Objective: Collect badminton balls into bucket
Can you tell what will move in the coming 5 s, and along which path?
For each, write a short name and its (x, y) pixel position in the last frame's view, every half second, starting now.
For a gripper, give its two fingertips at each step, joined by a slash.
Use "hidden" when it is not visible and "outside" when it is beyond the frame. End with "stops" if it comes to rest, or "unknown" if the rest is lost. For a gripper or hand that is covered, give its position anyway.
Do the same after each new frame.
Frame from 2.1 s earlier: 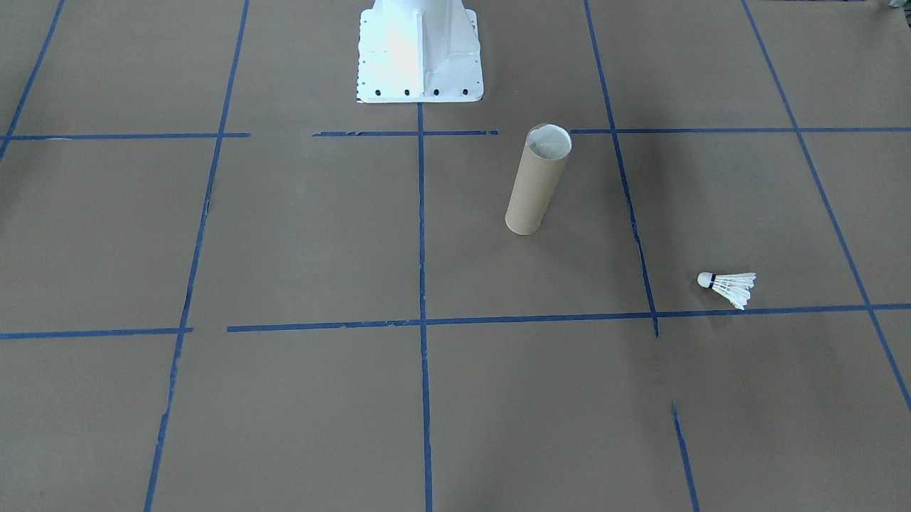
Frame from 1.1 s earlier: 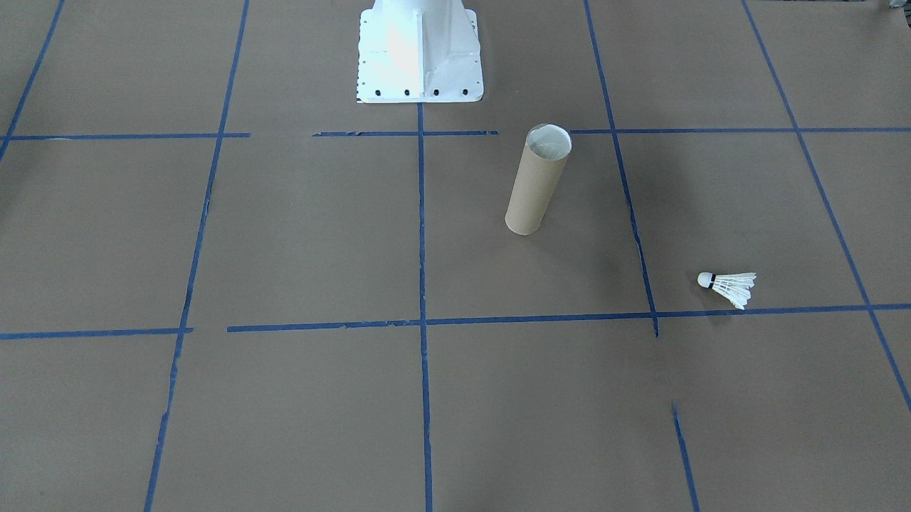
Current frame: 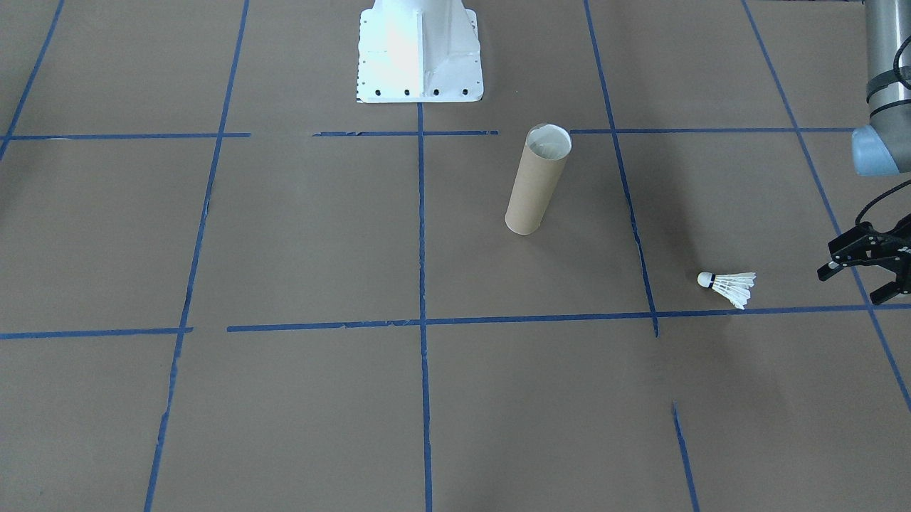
white feather shuttlecock: (727, 287) (727, 287) (727, 287) (727, 287) (726, 286) (725, 284) (722, 280) (719, 277) (716, 260) (712, 226) (708, 192)
black two-finger gripper: (820, 276)/(873, 299) (789, 273)/(835, 293) (763, 271)/(802, 288) (746, 274)/(776, 286) (729, 277)/(750, 284) (720, 277)/(735, 281) (720, 275)/(731, 278) (719, 272)/(727, 275) (715, 255)/(721, 258) (707, 220)/(713, 223) (698, 185)/(705, 188)

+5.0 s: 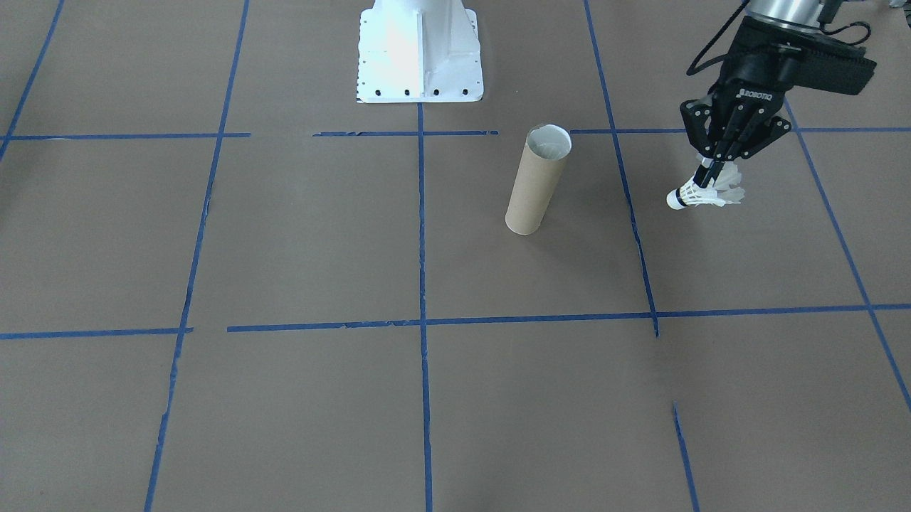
white feather shuttlecock: (707, 189) (659, 150) (619, 124) (596, 125) (574, 126) (563, 133) (551, 141) stops
black two-finger gripper: (697, 182)/(705, 185) (642, 148)/(650, 149) (598, 126)/(605, 126) (575, 127)/(582, 127) (553, 128)/(562, 128) (544, 133)/(583, 132) (535, 139)/(604, 136) outside outside outside outside

